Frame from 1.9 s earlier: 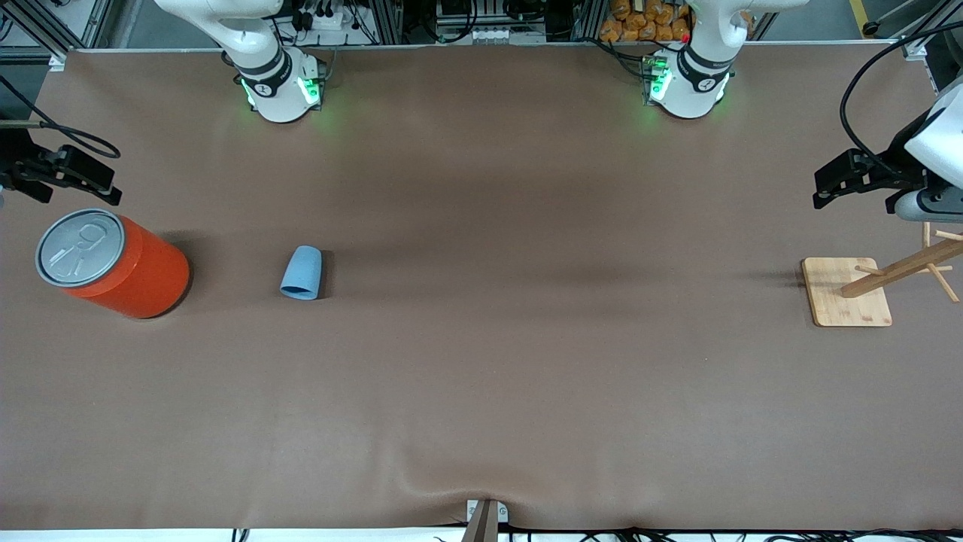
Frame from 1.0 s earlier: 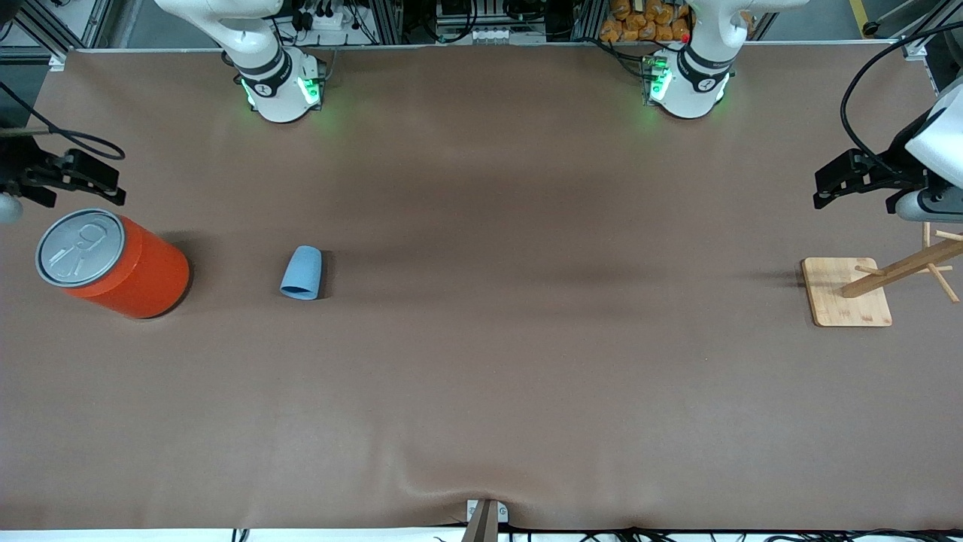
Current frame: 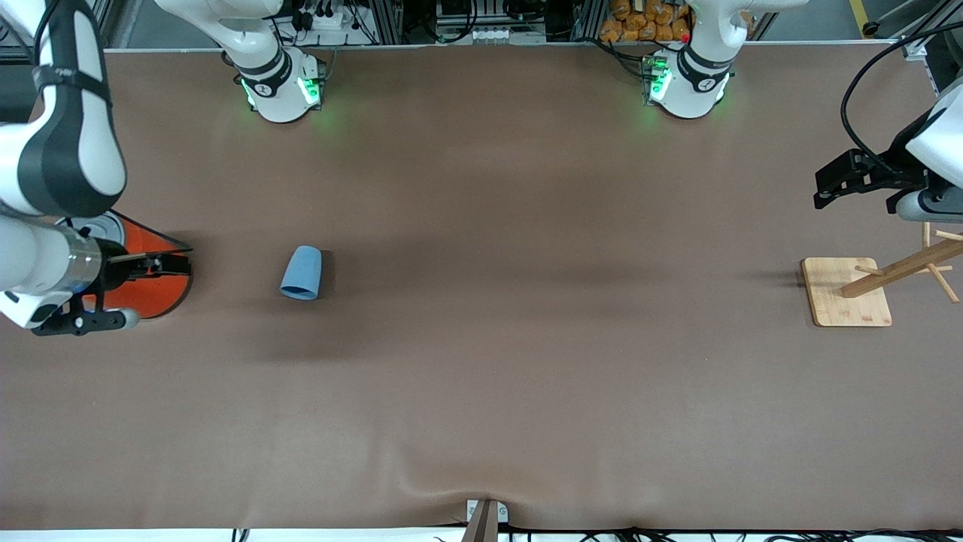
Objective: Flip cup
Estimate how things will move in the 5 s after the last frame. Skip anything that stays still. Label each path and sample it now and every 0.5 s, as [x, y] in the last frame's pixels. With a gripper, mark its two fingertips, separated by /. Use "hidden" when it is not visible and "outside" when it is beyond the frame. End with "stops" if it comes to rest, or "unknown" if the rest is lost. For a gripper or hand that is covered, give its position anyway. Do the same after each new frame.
blue cup: [302, 273] [302, 273] [302, 273] [302, 273] [302, 273] [302, 273] [303, 278] [327, 283] [377, 286] [450, 281] [490, 261]
robot's left gripper: [818, 204]/[884, 206] [818, 204]/[884, 206] [818, 204]/[884, 207] [815, 217]/[880, 219] [812, 230]/[876, 233] [813, 232]/[877, 235] stops
robot's right gripper: [135, 274]/[186, 269] [171, 277]/[214, 275] [235, 272]/[274, 270] [268, 267]/[306, 265] [273, 269]/[310, 267] [278, 272]/[314, 270] [283, 274]/[312, 272] [293, 283]/[323, 279] [338, 284]/[370, 274] [426, 283]/[453, 260] [491, 266]/[502, 239]

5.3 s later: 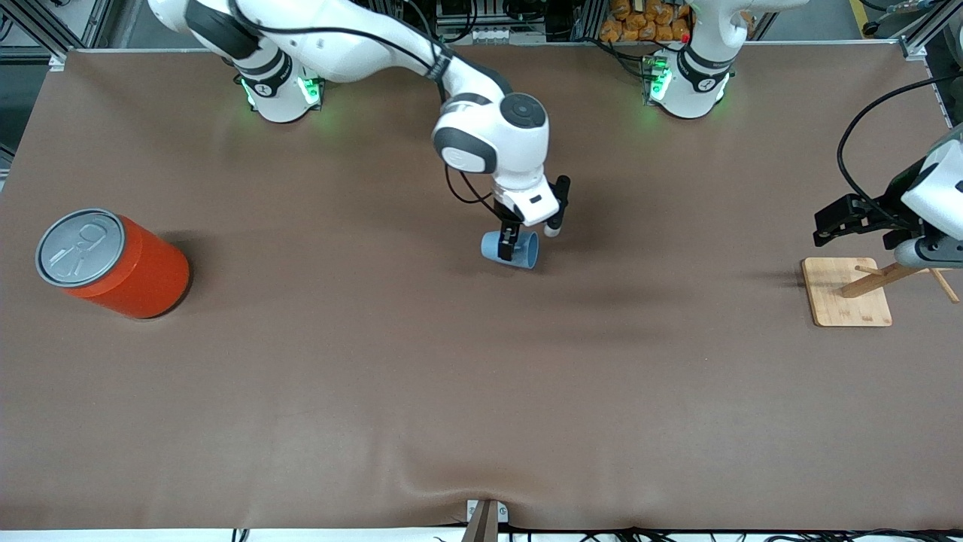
blue cup: [510, 250] [513, 251] [515, 251] [516, 253] [516, 256] [515, 255] [514, 254] [513, 255] [515, 260] [525, 275] [535, 289]
robot's left gripper: [818, 241]/[881, 242] [818, 267]/[876, 265] [778, 283]/[827, 283] [669, 265]/[701, 277] [595, 254]/[625, 267] [544, 239]/[575, 249] [512, 235]/[544, 243] [503, 235]/[535, 242] [506, 237]/[520, 241] [504, 246]/[508, 247] [519, 267]/[522, 268]
robot's right gripper: [506, 258]/[513, 232] [517, 255]/[521, 231] [513, 262]/[520, 231] [515, 250]/[523, 218] [500, 215]/[510, 181] [410, 245]/[438, 207] [299, 290]/[345, 258] [249, 290]/[307, 285] [144, 299]/[197, 312] [87, 329]/[134, 343] [63, 280]/[103, 297]

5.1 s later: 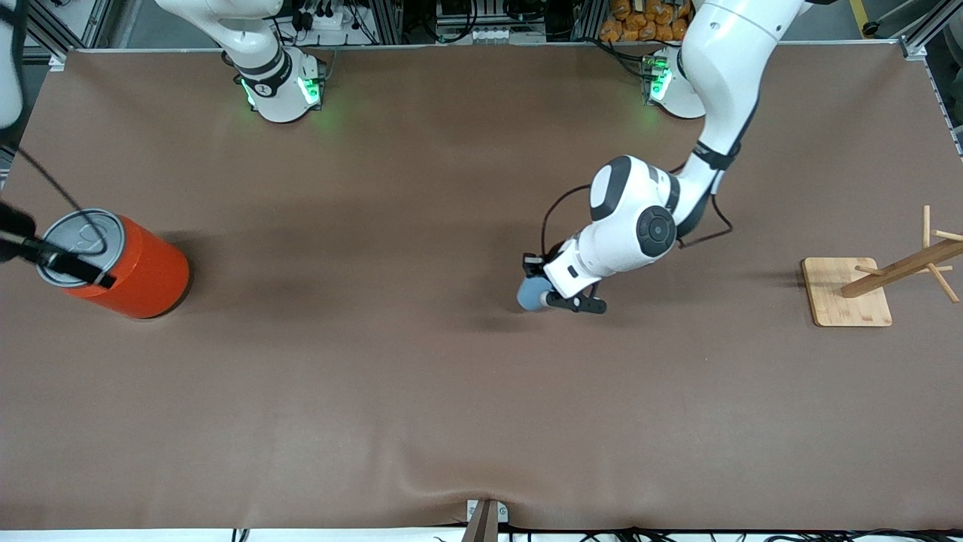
blue cup: [537, 292] hidden hidden hidden hidden hidden hidden hidden [692, 297] stops
robot's left gripper: [526, 274]/[530, 274] [588, 290]/[592, 291] [666, 286]/[670, 287] [683, 279]/[687, 280] [675, 279]/[679, 280] [668, 277]/[687, 285] [658, 276]/[699, 293] [672, 296]/[724, 298] [727, 275]/[783, 270] [754, 227]/[813, 228] [792, 188]/[854, 190]
robot's right gripper: [71, 265]/[110, 283] [56, 222]/[101, 241] [42, 220]/[92, 237] [33, 213]/[86, 230] [43, 210]/[97, 227] [45, 210]/[98, 226] [45, 210]/[100, 226] [45, 215]/[104, 222] [47, 213]/[106, 219] [52, 214]/[112, 219] [56, 214]/[116, 218]

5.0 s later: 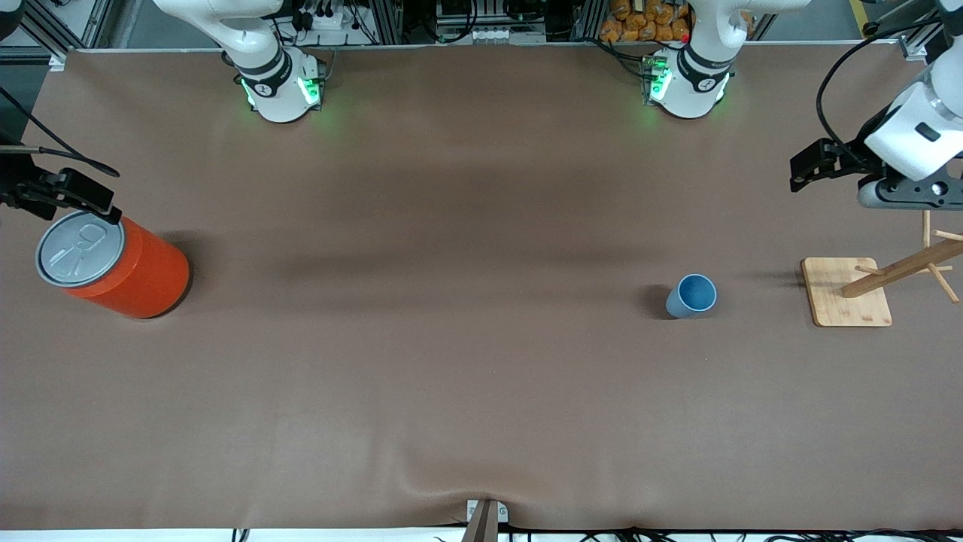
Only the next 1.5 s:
robot's left gripper: [793, 188]/[854, 189] [816, 180]/[876, 178] [824, 193]/[886, 193] [813, 194]/[877, 195]

